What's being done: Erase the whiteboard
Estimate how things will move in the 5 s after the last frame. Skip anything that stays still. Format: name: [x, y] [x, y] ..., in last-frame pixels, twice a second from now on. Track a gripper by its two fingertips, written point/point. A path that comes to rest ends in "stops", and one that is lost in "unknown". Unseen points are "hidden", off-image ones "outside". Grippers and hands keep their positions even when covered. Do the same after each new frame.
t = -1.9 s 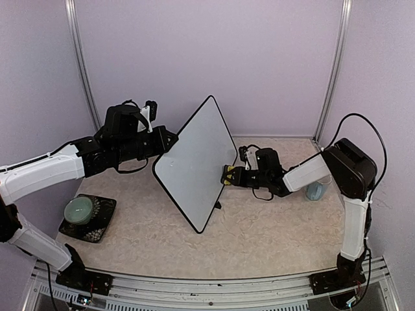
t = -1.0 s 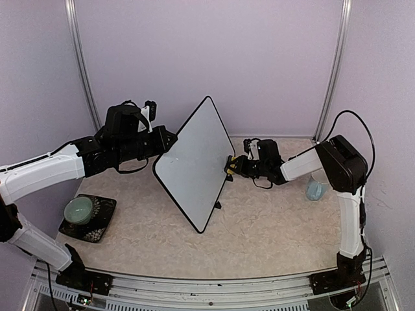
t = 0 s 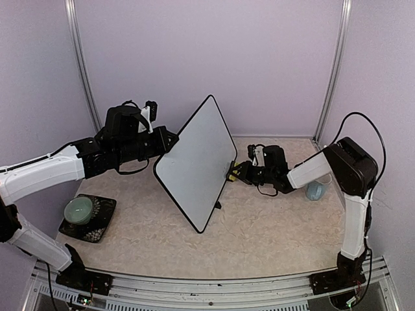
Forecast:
yellow eraser: [233, 171] [230, 170] [228, 168] [224, 177] [220, 172] [211, 173] [195, 185] [193, 188] [189, 196] [190, 201] [200, 208]
robot's right gripper: [231, 171]/[234, 173] [230, 155]/[232, 157] [225, 163]/[228, 165] [224, 178]/[227, 179] [242, 142]/[247, 143] [204, 179]/[209, 176] [193, 191]/[198, 187] [191, 194]/[196, 189] [186, 202]/[191, 197] [188, 208]/[192, 203] [193, 218]/[197, 213]

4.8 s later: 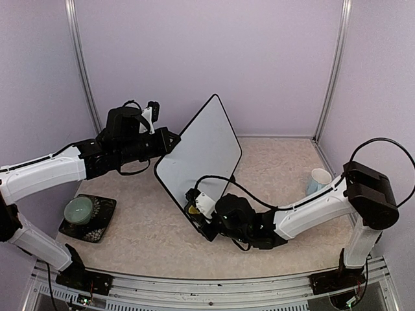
black-framed whiteboard: [200, 163] [200, 164] [200, 164] [200, 165] [201, 165] [201, 165] [201, 165] [201, 165] [205, 166] [212, 168] [223, 167]
yellow eraser: [193, 210] [217, 203] [242, 196] [263, 191] [263, 192] [264, 194] stops
metal wire stand: [208, 190] [208, 190] [209, 190] [209, 190] [209, 190] [210, 190] [210, 190] [210, 190] [211, 190] [212, 190] [218, 192]
robot's left gripper: [178, 140]/[179, 140] [178, 140]/[179, 140] [177, 141]/[180, 140] [177, 142]/[182, 140] [174, 143]/[183, 140] [164, 143]/[175, 140] [158, 146]/[169, 142] [150, 151]/[161, 147] [162, 156]/[173, 153] [180, 151]/[192, 149] [195, 142]/[207, 141]
robot's right gripper: [191, 216]/[195, 211] [214, 202]/[219, 198] [258, 175]/[263, 175] [261, 192]/[266, 193] [260, 193]/[265, 193] [259, 194]/[267, 195] [258, 192]/[272, 194] [254, 154]/[279, 157] [225, 111]/[248, 114] [207, 118]/[232, 120] [209, 118]/[234, 120]

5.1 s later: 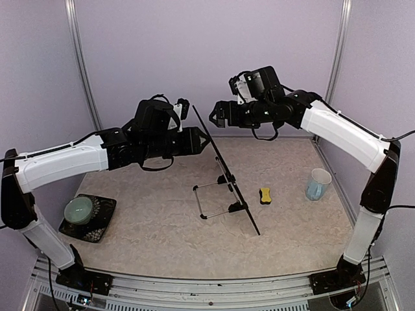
black-framed whiteboard: [225, 167] [231, 167] [235, 166] [239, 166] [245, 165] [250, 162] [257, 148] [279, 117] [280, 128] stops
metal wire stand: [220, 193] [220, 193] [220, 193] [220, 193] [220, 193] [226, 196] [226, 196] [226, 196] [226, 196] [227, 183] [219, 187]
robot's left gripper: [196, 142]/[209, 140] [206, 145]/[219, 144] [214, 144]/[226, 142] [219, 144]/[231, 143] [224, 145]/[235, 144] [223, 149]/[235, 147] [208, 165]/[222, 162] [219, 178]/[235, 171] [230, 181]/[240, 175] [238, 173]/[239, 172] [225, 172]/[226, 171]
robot's right gripper: [210, 118]/[234, 120] [222, 126]/[244, 123] [220, 136]/[241, 129] [227, 142]/[244, 136] [238, 140]/[246, 137] [249, 136]/[250, 135] [251, 132]/[252, 131] [291, 93]/[293, 93] [291, 106]/[292, 106] stops

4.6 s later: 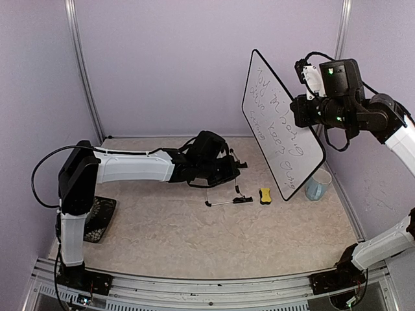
black-framed whiteboard: [281, 127] [281, 128] [281, 128] [274, 129] [262, 129] [257, 123] [252, 123] [244, 123] [214, 121] [262, 103] [275, 104]
metal wire stand: [228, 181] [216, 188] [205, 195] [200, 198] [200, 198] [200, 198] [198, 195] stops
robot's left gripper: [237, 174]/[238, 173] [222, 167]/[223, 167] [209, 184]/[212, 188] [208, 182]/[216, 192] [203, 208]/[213, 213] [199, 231]/[209, 235] [186, 228]/[196, 230] [155, 223]/[163, 224] [125, 193]/[138, 189] [129, 163]/[147, 159] [182, 135]/[202, 143]
robot's right gripper: [293, 105]/[294, 105] [293, 105]/[294, 105] [295, 107]/[297, 106] [290, 108]/[291, 108] [278, 110]/[279, 110] [274, 104]/[275, 103] [271, 105]/[273, 105] [265, 104]/[266, 103] [252, 104]/[252, 103] [278, 90]/[279, 89] [312, 89]/[314, 89]

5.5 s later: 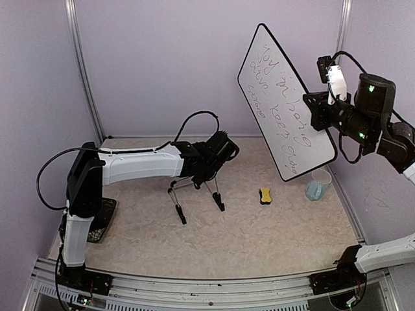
black-framed whiteboard: [283, 107] [280, 110] [278, 110] [264, 114] [230, 125] [211, 132] [212, 149] [213, 164] [209, 171] [206, 176] [203, 181]
robot's left gripper: [195, 153]/[209, 163] [180, 130]/[196, 137] [205, 155]/[217, 164] [182, 144]/[199, 152] [123, 120]/[145, 117] [120, 126]/[138, 128] [131, 137]/[145, 148] [104, 131]/[115, 144] [127, 141]/[135, 155] [129, 164]/[129, 166] [141, 169]/[142, 170]
robot's right gripper: [306, 95]/[307, 95] [302, 97]/[304, 97] [301, 98]/[303, 97] [285, 99]/[286, 98] [269, 104]/[270, 103] [257, 118]/[257, 117] [255, 130]/[255, 128] [256, 140]/[256, 139] [252, 148]/[252, 146] [252, 153]/[251, 151] [249, 135]/[249, 122]

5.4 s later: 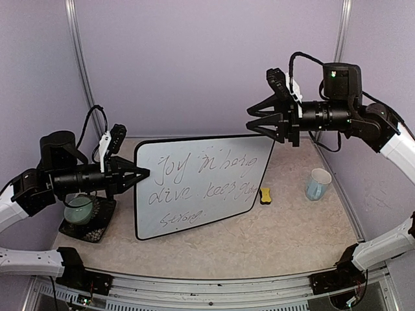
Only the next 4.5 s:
black-framed whiteboard: [201, 184] [202, 185] [204, 179] [201, 171] [196, 169] [187, 169] [179, 168] [173, 167] [169, 165] [167, 164]
metal wire stand: hidden hidden [193, 194] [193, 194] [192, 193] [188, 190] [184, 187] [180, 184] [175, 181] [172, 179]
robot's left gripper: [147, 170]/[148, 171] [147, 173]/[147, 174] [156, 162]/[157, 163] [157, 156]/[158, 157] [152, 154]/[153, 155] [136, 164]/[137, 165] [136, 165]/[137, 166] [130, 168]/[131, 168] [128, 172]/[129, 173] [129, 171]/[130, 171]
robot's right gripper: [248, 125]/[249, 112] [244, 130]/[253, 115] [255, 128]/[268, 118] [267, 114]/[283, 103] stops

